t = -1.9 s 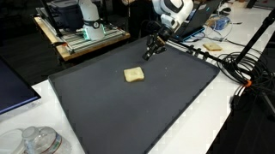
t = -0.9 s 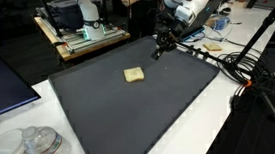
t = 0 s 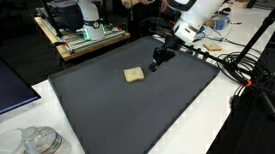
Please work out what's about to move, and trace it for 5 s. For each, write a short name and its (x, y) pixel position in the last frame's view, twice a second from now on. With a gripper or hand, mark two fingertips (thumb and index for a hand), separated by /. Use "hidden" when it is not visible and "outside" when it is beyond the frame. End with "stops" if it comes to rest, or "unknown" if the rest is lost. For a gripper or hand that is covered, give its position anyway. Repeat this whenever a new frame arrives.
human hand on the left: (145, 1)/(145, 4) (137, 2)/(138, 8) (131, 2)/(128, 7) outside outside outside outside (130, 1)/(127, 5) (130, 1)/(127, 5) (129, 1)/(126, 5) (128, 1)/(125, 5)
gripper: (153, 66)/(155, 66) (147, 72)/(150, 71) (144, 78)/(147, 76) (144, 86)/(147, 84) (138, 87)/(141, 85) (132, 81)/(135, 79) (129, 76)/(132, 73) (129, 71)/(132, 68) (128, 70)/(131, 68) (128, 70)/(131, 67) (126, 72)/(129, 69)

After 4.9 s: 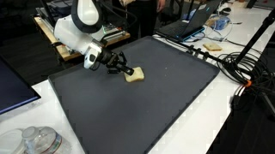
gripper: (127, 72)/(129, 69) (124, 69)/(126, 66) (125, 59)/(127, 56) (127, 47)/(130, 45) (129, 42)/(132, 40) (133, 47)/(136, 45) (127, 59)/(130, 58) (114, 65)/(117, 64) (106, 67)/(109, 66) (100, 60)/(104, 59) (113, 49)/(117, 48)

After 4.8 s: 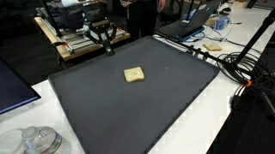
gripper: (106, 51)/(111, 50) (116, 48)/(121, 47) (117, 47)/(121, 47) (128, 47)/(132, 46) (134, 54)/(137, 53) (135, 55)/(138, 55) (135, 60)/(138, 59) (134, 65)/(137, 64) (132, 69)/(135, 69) (133, 71)/(136, 70) (133, 72)/(136, 71)

